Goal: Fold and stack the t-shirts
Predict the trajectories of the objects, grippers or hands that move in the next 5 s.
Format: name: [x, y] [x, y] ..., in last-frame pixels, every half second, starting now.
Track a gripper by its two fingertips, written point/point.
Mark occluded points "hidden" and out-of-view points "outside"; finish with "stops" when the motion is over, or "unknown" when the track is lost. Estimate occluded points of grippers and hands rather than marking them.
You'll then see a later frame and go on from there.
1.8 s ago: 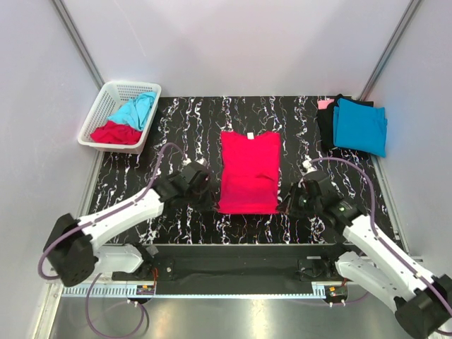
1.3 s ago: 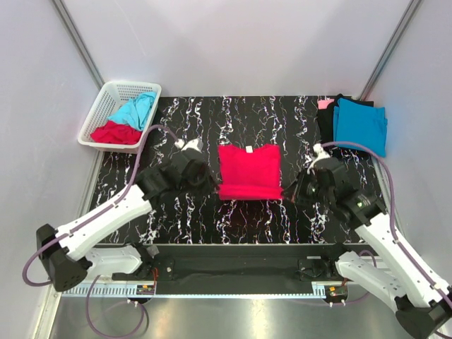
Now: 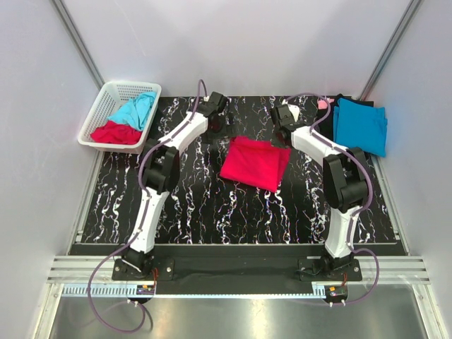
robot's left gripper: [212, 143]/[232, 139] [206, 145]/[226, 141] [212, 139]/[232, 134] [216, 146]/[235, 140] [214, 145]/[233, 139] [214, 147]/[233, 140] [213, 146]/[231, 138] [213, 146]/[231, 138] [215, 146]/[232, 138] [227, 141]/[227, 141] [229, 144]/[229, 144]
robot's right gripper: [280, 145]/[280, 145] [288, 145]/[289, 146] [271, 145]/[274, 145] [279, 141]/[281, 141] [274, 139]/[277, 139] [271, 141]/[273, 142] [274, 133]/[276, 134] [272, 137]/[276, 138] [269, 141]/[269, 141] stops

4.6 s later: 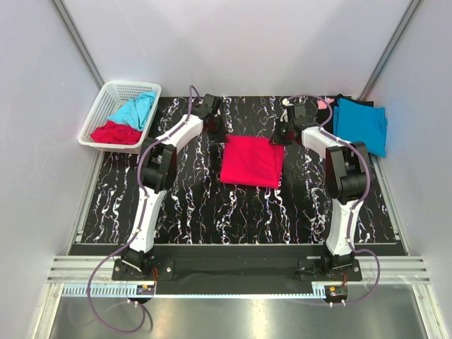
red t-shirt: [252, 162] [254, 161] [256, 161] [258, 161] [256, 162] [256, 162] [256, 162] [254, 162] [250, 164] [243, 168] [239, 170]
robot's left gripper: [228, 141]/[228, 141] [230, 143]/[230, 143] [238, 131]/[238, 131] [238, 145]/[251, 142] [229, 146]/[247, 144] [225, 145]/[244, 141] [240, 158]/[259, 155] [231, 164]/[252, 160] [226, 175]/[248, 171] [220, 175]/[242, 173] [225, 151]/[247, 149]
robot's right gripper: [270, 143]/[270, 143] [272, 142]/[272, 142] [283, 139]/[283, 139] [289, 152]/[289, 152] [284, 151]/[295, 154] [279, 141]/[292, 144] [264, 155]/[274, 157] [261, 163]/[270, 165] [256, 161]/[264, 162] [262, 165]/[269, 166] [264, 159]/[272, 159]

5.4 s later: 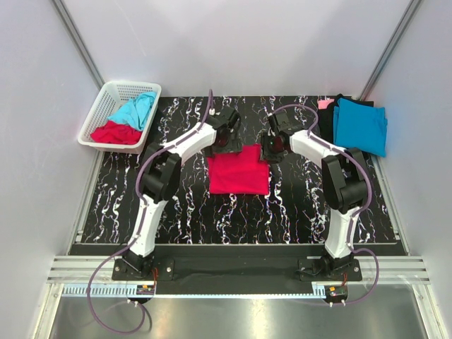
red t-shirt: [239, 170] [239, 169] [237, 169] [237, 169] [237, 169] [235, 170] [234, 170] [235, 171] [242, 171] [253, 156] [275, 136]
robot's left gripper: [215, 157]/[236, 154] [213, 159]/[233, 155] [208, 160]/[229, 156] [204, 156]/[225, 153] [191, 161]/[212, 154] [188, 165]/[207, 156] [188, 165]/[207, 156] [186, 168]/[205, 159] [183, 172]/[203, 163] stops
robot's right gripper: [260, 162]/[267, 162] [259, 163]/[265, 164] [260, 159]/[267, 160] [258, 160]/[274, 162] [257, 163]/[267, 167] [258, 171]/[259, 172] [254, 169]/[258, 171] [257, 172]/[257, 172] [265, 172]/[265, 172] [274, 147]/[274, 147] [290, 123]/[290, 123]

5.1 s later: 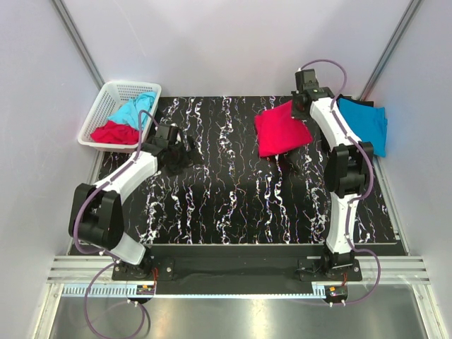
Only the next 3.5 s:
red t-shirt: [282, 130] [333, 119] [350, 114] [356, 116] [360, 125] stops
robot's left gripper: [184, 171]/[203, 162] [183, 174]/[203, 165] [184, 176]/[204, 167] [185, 177]/[204, 168] [185, 177]/[205, 168] [185, 177]/[205, 168] [184, 179]/[205, 172] [186, 183]/[209, 180]
robot's right gripper: [298, 118]/[298, 118] [340, 105]/[340, 105] [373, 108]/[373, 108] [385, 112]/[385, 112] [385, 118]/[396, 122] [364, 110]/[380, 115] [305, 142]/[325, 146] [288, 156]/[306, 159]

